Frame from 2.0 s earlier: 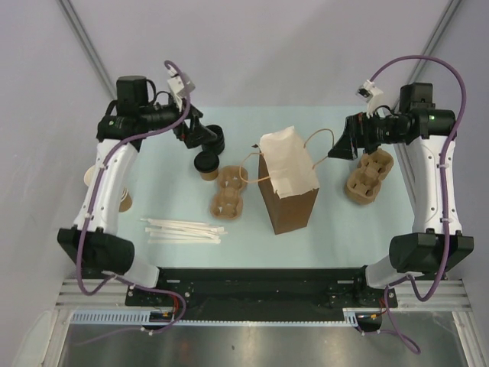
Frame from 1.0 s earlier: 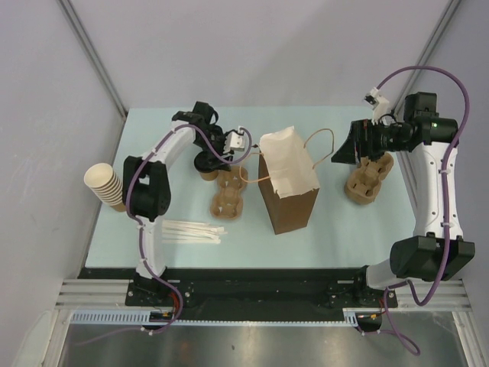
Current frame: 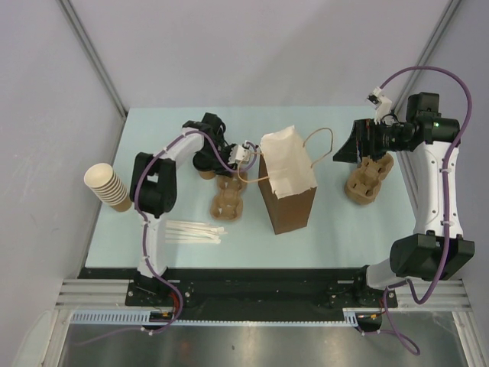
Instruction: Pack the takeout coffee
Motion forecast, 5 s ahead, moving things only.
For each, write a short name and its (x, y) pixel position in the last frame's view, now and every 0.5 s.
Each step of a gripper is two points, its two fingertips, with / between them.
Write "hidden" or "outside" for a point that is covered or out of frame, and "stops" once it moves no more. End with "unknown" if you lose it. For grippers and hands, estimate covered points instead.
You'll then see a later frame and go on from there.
brown paper bag: (287, 180) (288, 181) (288, 181) (288, 181) (288, 181) (288, 182) (291, 185) (293, 187) (292, 188) (288, 190) (285, 194)
brown pulp cup carrier: (229, 194) (230, 197) (230, 199) (227, 199) (220, 194) (211, 183) (204, 147) (220, 135) (261, 151) (282, 171) (283, 192)
robot's left gripper: (235, 168)/(233, 177) (235, 174)/(234, 177) (232, 172)/(232, 172) (224, 170)/(224, 170) (210, 166)/(210, 166) (195, 161)/(195, 161) (176, 123)/(176, 123) (170, 98)/(170, 98) (245, 130)/(245, 130) (268, 147)/(268, 147) (286, 178)/(286, 178)
robot's right gripper: (334, 158)/(350, 154) (334, 158)/(350, 154) (343, 139)/(361, 133) (315, 116)/(333, 96) (272, 138)/(278, 111) (282, 136)/(283, 129) (286, 138)/(286, 138) (296, 143)/(296, 143) (301, 145)/(301, 145) (297, 148)/(297, 148) (293, 154)/(293, 154)

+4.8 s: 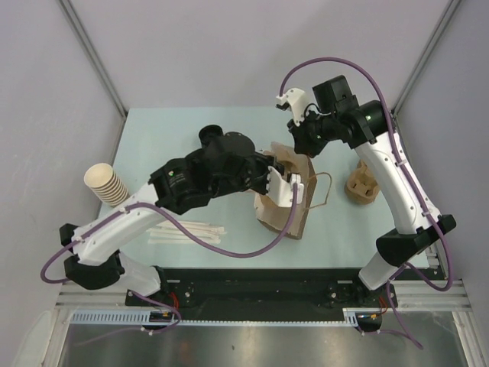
brown paper bag: (285, 191) (284, 198) (280, 207) (280, 209) (278, 209) (275, 210) (274, 210) (275, 209) (279, 198) (283, 193) (278, 191)
brown pulp cup carrier: (284, 180) (282, 204) (277, 212) (276, 212) (274, 209) (273, 208) (273, 208) (274, 208) (277, 200) (283, 193) (279, 194)
robot's left gripper: (276, 160)/(276, 160) (288, 189)/(288, 189) (283, 192)/(283, 192) (284, 190)/(284, 190) (278, 189)/(278, 189) (276, 190)/(276, 190) (276, 190)/(276, 193) (281, 175)/(275, 193) (285, 162)/(278, 188) (273, 134)/(276, 168) (236, 126)/(250, 156)
robot's right gripper: (296, 151)/(296, 151) (291, 157)/(291, 157) (289, 161)/(289, 161) (285, 167)/(285, 167) (284, 168)/(284, 168) (283, 168)/(283, 168) (283, 168)/(283, 168) (282, 168)/(282, 168) (289, 159)/(289, 159) (287, 154)/(287, 154) (287, 151)/(287, 151)

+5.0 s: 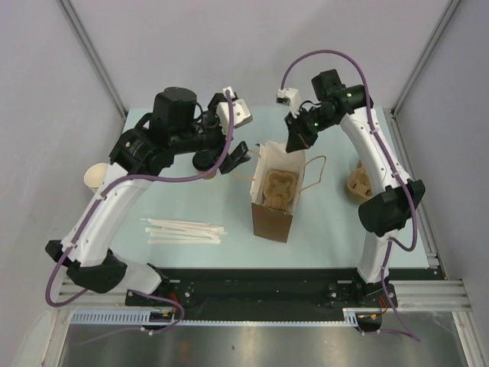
brown paper bag: (277, 190) (275, 204) (277, 198) (278, 196) (278, 196) (278, 196) (278, 196) (278, 196) (278, 196) (278, 200) (276, 209)
brown pulp cup carrier: (279, 194) (274, 208) (279, 205) (280, 204) (279, 204) (278, 204) (278, 206) (278, 206) (278, 206) (278, 209) (272, 211)
lidded brown coffee cup: (206, 164) (206, 164) (206, 164) (206, 164) (206, 164) (206, 164) (206, 164) (206, 164) (206, 164) (202, 151) (215, 145)
robot's left gripper: (235, 126)/(250, 156) (205, 134)/(224, 156) (197, 138)/(217, 151) (193, 148)/(214, 157) (195, 153)/(215, 162) (196, 150)/(216, 159) (194, 154)/(214, 162) (195, 155)/(213, 162) (197, 155)/(212, 161) (193, 148)/(208, 154) (191, 124)/(207, 141)
robot's right gripper: (287, 151)/(287, 151) (286, 169)/(286, 169) (292, 160)/(292, 160) (292, 156)/(292, 156) (292, 155)/(292, 155) (292, 156)/(292, 156) (293, 156)/(293, 156) (292, 156)/(292, 156) (292, 156)/(292, 156) (292, 159)/(292, 159) (290, 165)/(290, 165)

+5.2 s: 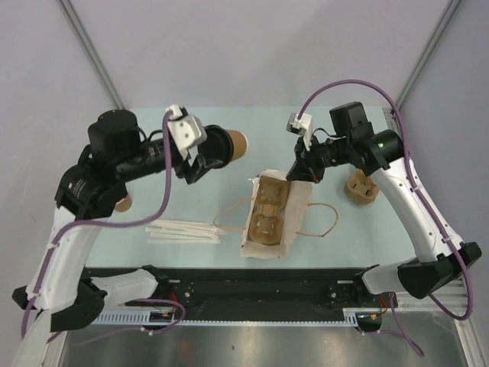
brown paper bag: (276, 214) (277, 207) (275, 201) (270, 202) (268, 210) (271, 212) (272, 212) (272, 212) (271, 212) (270, 212) (269, 207)
lidded brown coffee cup: (224, 146) (267, 180) hidden hidden hidden hidden hidden hidden hidden hidden hidden
robot's left gripper: (209, 132)/(222, 159) (257, 166)/(258, 196) (272, 179)/(270, 204) (265, 173)/(265, 198) (269, 192)/(269, 215) (273, 199)/(275, 221) (274, 202)/(274, 224) (271, 200)/(272, 221) (267, 197)/(268, 218) stops
robot's right gripper: (287, 177)/(287, 177) (286, 170)/(286, 170) (287, 166)/(287, 166) (295, 166)/(295, 166) (296, 176)/(296, 176) (296, 168)/(309, 162) (280, 162)/(284, 144) (275, 163)/(274, 154) (276, 151)/(277, 133) (275, 170)/(273, 143) (272, 169)/(272, 169)

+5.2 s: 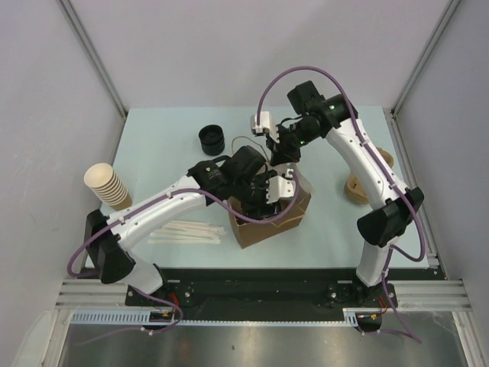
brown paper bag: (269, 204) (266, 204) (263, 204) (259, 205) (254, 208) (253, 212) (255, 209) (256, 193) (257, 187) (257, 184) (258, 183)
brown pulp cup carrier: (269, 213) (266, 210) (263, 207) (259, 206) (255, 207) (254, 209) (255, 208) (256, 199) (256, 195) stops
robot's left gripper: (266, 197)/(267, 218) (255, 192)/(259, 214) (256, 191)/(260, 214) (262, 197)/(264, 219) (266, 197)/(268, 219) (264, 200)/(265, 221) (265, 197)/(266, 218) (267, 192)/(268, 212) (269, 188)/(269, 208) stops
robot's right gripper: (272, 164)/(272, 164) (278, 174)/(278, 174) (275, 171)/(275, 171) (275, 178)/(275, 178) (272, 182)/(272, 182) (270, 184)/(270, 184) (271, 185)/(271, 185) (270, 172)/(270, 172) (272, 165)/(272, 165) (273, 161)/(273, 161) (273, 161)/(273, 161)

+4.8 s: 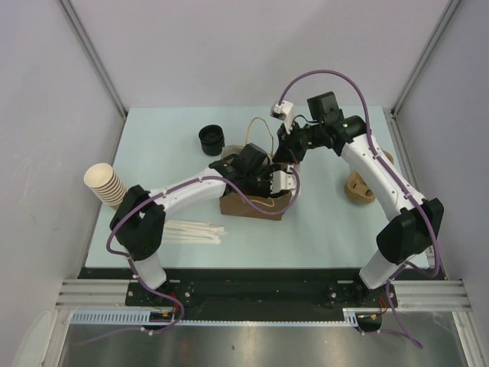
robot's left gripper: (271, 186)/(271, 205) (271, 184)/(272, 209) (269, 187)/(269, 212) (269, 186)/(269, 211) (268, 186)/(268, 211) (266, 187)/(266, 213) (265, 185)/(266, 211) (265, 183)/(267, 208) (265, 181)/(266, 205) (269, 159)/(270, 186) (260, 140)/(269, 169)
robot's right gripper: (273, 161)/(273, 161) (274, 159)/(274, 159) (273, 160)/(273, 160) (273, 159)/(273, 159) (273, 159)/(273, 159) (271, 159)/(271, 159) (270, 155)/(270, 155) (268, 152)/(268, 152) (264, 152)/(264, 152) (274, 160)/(274, 160) (276, 163)/(276, 163)

